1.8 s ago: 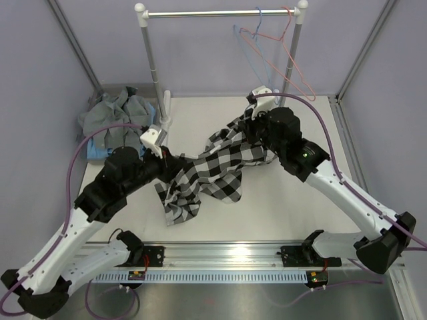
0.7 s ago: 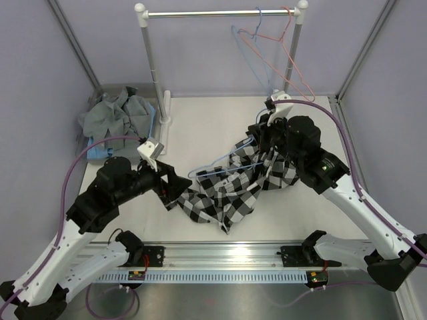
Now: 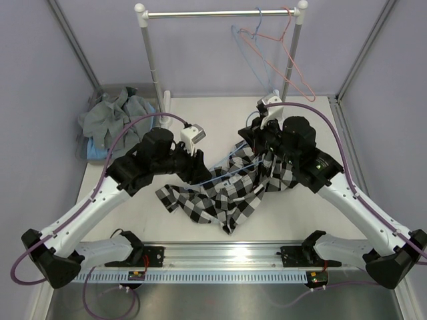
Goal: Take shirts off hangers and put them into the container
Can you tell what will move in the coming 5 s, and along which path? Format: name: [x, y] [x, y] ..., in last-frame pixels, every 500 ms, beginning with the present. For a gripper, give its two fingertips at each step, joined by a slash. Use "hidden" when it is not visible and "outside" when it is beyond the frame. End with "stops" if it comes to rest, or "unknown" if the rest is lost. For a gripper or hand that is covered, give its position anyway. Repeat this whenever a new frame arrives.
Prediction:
light blue wire hanger: [235, 161] [233, 162] [223, 166] [206, 165] [191, 141] [195, 85] [207, 55] [211, 58] stops
robot's left gripper: [206, 170]/[212, 176] [211, 175]/[212, 175] [198, 180]/[198, 180] [188, 187]/[188, 187] [168, 174]/[169, 174] [182, 107]/[183, 107] [198, 72]/[198, 72] [200, 80]/[207, 81] [172, 90]/[201, 93] [180, 164]/[202, 170] [209, 183]/[229, 192]
robot's right gripper: [241, 130]/[241, 130] [239, 131]/[239, 130] [244, 140]/[263, 130] [246, 162]/[258, 159] [260, 159]/[274, 161] [262, 154]/[283, 154] [260, 160]/[280, 155] [260, 162]/[280, 158] [262, 162]/[282, 158] [265, 163]/[286, 159] [268, 165]/[289, 161]

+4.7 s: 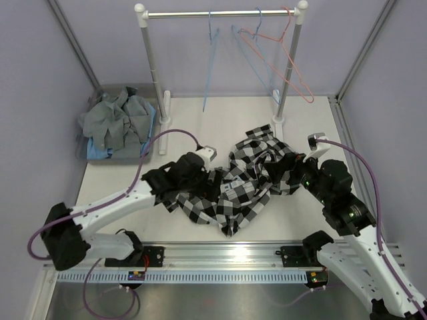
black and white checkered shirt: [236, 183] [236, 183] [236, 182] [221, 175] [183, 160] [144, 144] [134, 131] [132, 119] [127, 120] [123, 121] [123, 121]
robot's left gripper: [199, 183]/[220, 192] [221, 181]/[240, 190] [221, 187]/[237, 194] [219, 191]/[219, 191] [174, 174]/[174, 174] [108, 125]/[109, 125] [69, 50]/[69, 50] [103, 105]/[103, 105] [103, 124]/[117, 115] [128, 110]/[151, 99] [151, 138]/[169, 132]

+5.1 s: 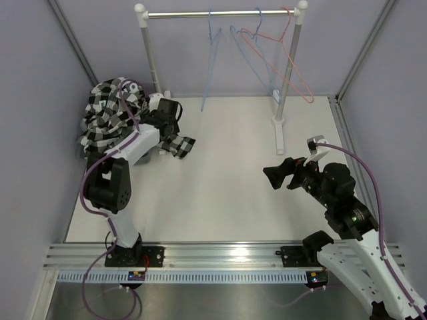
black and white checkered shirt: [123, 121] [123, 121] [123, 121] [120, 120] [114, 118] stops
robot's left gripper: [152, 135]/[169, 129] [155, 131]/[166, 128] [156, 130]/[157, 130] [146, 122]/[146, 122] [83, 97]/[83, 97] [110, 130]/[110, 130] [84, 110]/[106, 100] [89, 119]/[115, 108] [96, 163]/[126, 160] [87, 183]/[118, 180] [87, 183]/[118, 180]
robot's right gripper: [265, 168]/[285, 163] [264, 169]/[284, 164] [264, 169]/[284, 164] [264, 169]/[284, 164] [264, 169]/[284, 164] [264, 169]/[284, 164] [265, 170]/[285, 164] [271, 165]/[292, 159] [312, 156]/[339, 154] [329, 166]/[358, 165] [329, 166]/[359, 165]

